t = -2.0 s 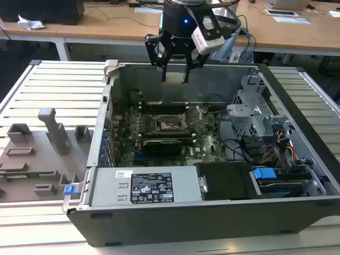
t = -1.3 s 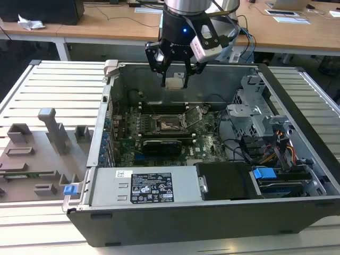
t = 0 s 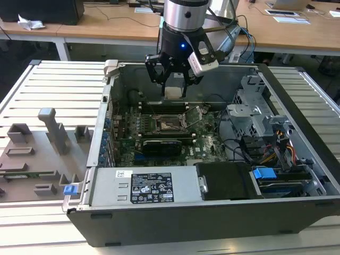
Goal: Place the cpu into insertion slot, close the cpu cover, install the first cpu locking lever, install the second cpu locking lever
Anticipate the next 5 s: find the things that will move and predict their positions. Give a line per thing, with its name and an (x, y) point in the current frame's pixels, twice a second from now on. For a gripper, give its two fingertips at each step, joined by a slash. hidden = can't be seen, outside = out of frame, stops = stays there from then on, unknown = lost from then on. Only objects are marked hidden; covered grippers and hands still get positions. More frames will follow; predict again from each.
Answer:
square silver CPU: (173, 93) (173, 96) (172, 99) (172, 103) (173, 104) (174, 106) stops
gripper: (182, 96)/(164, 95) (181, 98)/(164, 98) (181, 101)/(164, 101) (180, 106)/(163, 105) (180, 109)/(163, 108) (180, 110)/(164, 110) (183, 110)/(167, 110) stops

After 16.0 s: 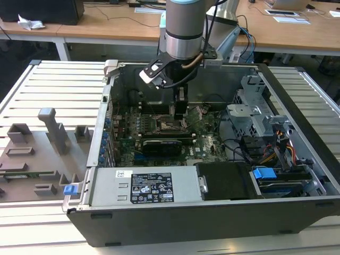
square silver CPU: (177, 111) (173, 113) (169, 114) (169, 116) (169, 118) (169, 120) stops
gripper: (178, 119)/(178, 108) (172, 120)/(171, 109) (168, 121)/(168, 110) (168, 124)/(168, 113) (169, 125)/(168, 114) (169, 128)/(168, 117) (169, 129)/(169, 118) (170, 130)/(169, 119) (170, 130)/(169, 119) (170, 130)/(169, 118) (170, 128)/(169, 115)

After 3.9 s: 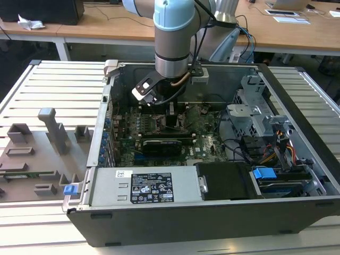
gripper: (170, 130)/(169, 119) (170, 130)/(169, 118) (170, 129)/(169, 116) (171, 119)/(170, 112) (171, 108)/(171, 107) (172, 103)/(172, 103) (172, 103)/(172, 103) (172, 103)/(172, 103) (174, 103)/(174, 103) (178, 103)/(178, 103) (182, 103)/(182, 103)

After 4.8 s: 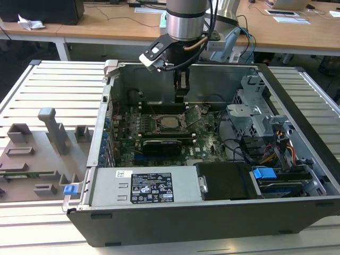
gripper: (179, 103)/(179, 103) (187, 103)/(187, 102) (193, 103)/(193, 102) (203, 102)/(203, 102) (210, 102)/(210, 101) (211, 103)/(211, 103) (210, 106)/(210, 106) (211, 107)/(211, 107) (209, 112)/(209, 112) (209, 113)/(209, 113) (206, 114)/(206, 114)

